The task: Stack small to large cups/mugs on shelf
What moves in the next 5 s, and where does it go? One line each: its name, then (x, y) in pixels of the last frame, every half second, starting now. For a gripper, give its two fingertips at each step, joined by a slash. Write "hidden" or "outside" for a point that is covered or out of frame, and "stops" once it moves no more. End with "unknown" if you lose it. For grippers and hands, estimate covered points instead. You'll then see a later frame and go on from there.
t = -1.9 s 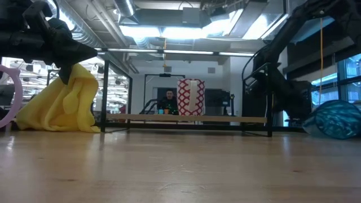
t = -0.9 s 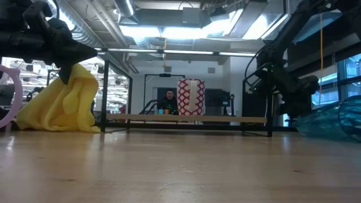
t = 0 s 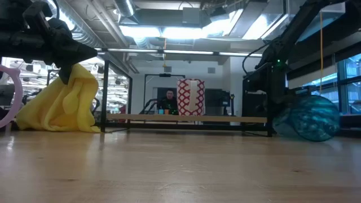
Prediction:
teal plastic tumbler: (307, 118) (312, 118) (317, 118) (317, 118) (309, 118) (312, 118) (315, 118) (315, 118) (321, 117) (329, 117) (342, 116)
wooden shelf with black frame: (187, 113) (186, 113) (186, 113) (186, 113) (185, 113) (180, 113) stops
red and white patterned mug: (191, 98) (190, 98) (190, 98) (190, 98) (189, 97) (185, 97) stops
robot's right gripper: (273, 133)/(273, 133) (273, 124)/(273, 124) (287, 121)/(287, 121) (292, 128)/(292, 128) (286, 126)/(286, 126) (284, 122)/(284, 122) (301, 108)/(301, 108) (286, 114)/(286, 114) (280, 119)/(280, 119) (285, 117)/(285, 117) (318, 106)/(318, 106)

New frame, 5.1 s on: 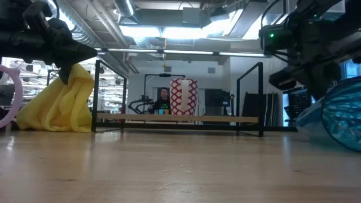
teal plastic tumbler: (345, 116) (344, 116) (334, 116) (317, 116) (297, 116) (289, 116) (291, 116) (305, 116) (320, 116) (331, 116) (329, 116)
yellow cloth: (60, 103) (60, 103) (60, 103) (60, 103) (60, 103) (60, 103) (60, 103) (63, 109) (66, 115) (68, 120) (68, 120)
robot's left gripper: (97, 54)/(97, 53) (97, 54)/(97, 53) (97, 54)/(97, 53) (97, 54)/(97, 53) (97, 54)/(97, 53) (97, 54)/(97, 53) (97, 54)/(97, 53) (99, 34)/(99, 33) outside outside outside
robot's right gripper: (320, 102)/(322, 101) (282, 69)/(286, 69) (278, 47)/(282, 48) (252, 26)/(255, 28) outside outside outside outside outside outside outside

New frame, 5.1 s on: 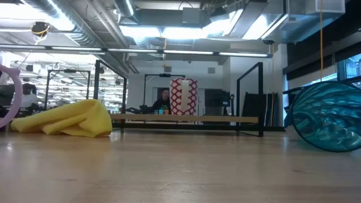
robot's left gripper: outside (168, 5)/(167, 3) (239, 6)/(239, 4) (255, 38)/(256, 36) (247, 16)/(247, 12) (236, 56)/(236, 53) (234, 59)/(235, 56) (231, 53)/(231, 51) (227, 50)/(227, 47) (223, 58)/(223, 55) (214, 43)/(214, 40)

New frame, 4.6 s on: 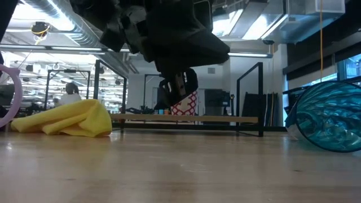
robot's left gripper: (224, 58)/(224, 55) (215, 44)/(214, 40) (213, 44)/(213, 41) (212, 41)/(212, 38) (217, 49)/(217, 46) (219, 47)/(219, 44) outside outside (215, 26)/(215, 22) (220, 26)/(219, 22) (220, 26)/(219, 22)
robot's right gripper: outside outside (260, 25)/(260, 26) (286, 78)/(286, 78) (305, 77)/(305, 77) (296, 57)/(296, 57) (269, 39)/(269, 40) (276, 84)/(276, 84) (305, 109)/(305, 109) (308, 113)/(308, 113) (306, 117)/(306, 117)

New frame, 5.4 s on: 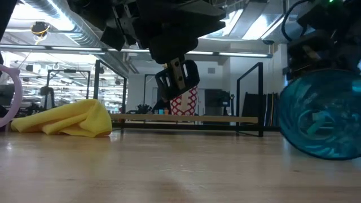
teal plastic tumbler: (328, 114) (313, 113) (314, 113) (345, 112) (330, 112) (274, 111) (254, 110) (288, 110) (302, 107) (293, 109) (301, 110)
robot's left gripper: (219, 26)/(219, 22) (217, 25)/(217, 21) (237, 45)/(237, 42) (246, 30)/(246, 30) (246, 31)/(246, 31) outside (232, 111)/(232, 111) (239, 111)/(239, 111) (245, 100)/(245, 100) (240, 88)/(240, 88) (261, 71)/(261, 71)
robot's right gripper: (312, 110)/(312, 110) (336, 91)/(337, 91) (334, 103)/(334, 103) (325, 114)/(325, 114) (305, 103)/(305, 103) (290, 104)/(290, 104) (266, 89)/(266, 89) (267, 100)/(267, 100) (260, 105)/(260, 105) (238, 77)/(239, 79) outside

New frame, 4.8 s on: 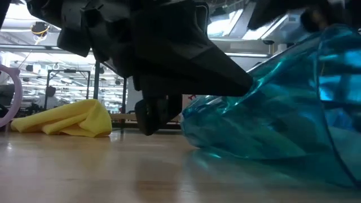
teal plastic tumbler: (293, 110) (313, 110) (310, 111) (309, 113) (305, 114) (305, 102) (294, 62) (282, 68) (270, 73) (261, 78) (261, 78)
robot's left gripper: (245, 91)/(245, 91) (263, 62)/(263, 62) (244, 59)/(244, 59) (210, 108)/(210, 108) (222, 106)/(222, 106) (223, 112)/(223, 112) (223, 108)/(223, 108) (225, 107)/(225, 107) (223, 109)/(223, 109) (223, 75)/(223, 75) (174, 38)/(174, 31)
robot's right gripper: (252, 30)/(252, 30) outside outside outside (360, 79)/(360, 79) (359, 77)/(360, 77) (316, 39)/(316, 39) (258, 36)/(259, 36) (250, 40)/(250, 40) outside (289, 2)/(308, 12)

